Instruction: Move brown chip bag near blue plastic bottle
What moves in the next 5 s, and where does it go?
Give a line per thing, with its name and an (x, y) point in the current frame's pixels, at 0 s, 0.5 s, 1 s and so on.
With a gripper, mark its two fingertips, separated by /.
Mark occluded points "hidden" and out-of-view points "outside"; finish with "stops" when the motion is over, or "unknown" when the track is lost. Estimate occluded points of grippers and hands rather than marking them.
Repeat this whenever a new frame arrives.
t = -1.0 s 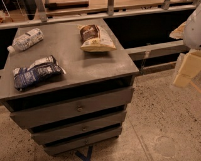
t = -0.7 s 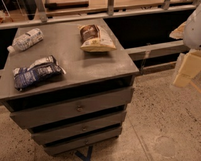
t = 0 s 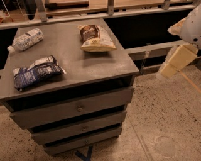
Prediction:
robot gripper with yellow fingers: (159, 77)/(169, 31) (143, 63)/(157, 33) (128, 49)/(145, 35) (119, 39)/(136, 29) (114, 38)/(131, 29) (107, 38)/(122, 29) (98, 41)/(113, 31) (92, 43)/(106, 33) (88, 45)/(102, 34) (85, 45)/(98, 34) (83, 47)/(95, 36)

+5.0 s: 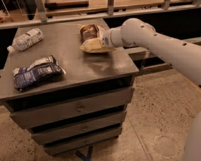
brown and yellow chip bag: (95, 39) (92, 37) (88, 33) (76, 25) (64, 21) (52, 19) (45, 21) (43, 26) (42, 28) (42, 43) (41, 44)
robot gripper with yellow fingers: (83, 47)/(95, 36) (86, 41)/(91, 35) (84, 33)/(87, 30) (71, 21)/(74, 20) (58, 15)/(61, 14) (45, 11)/(48, 10) (39, 13)/(41, 12) (36, 18)/(39, 17) (35, 20)/(38, 19) (30, 25)/(42, 17) (42, 28)/(55, 19)

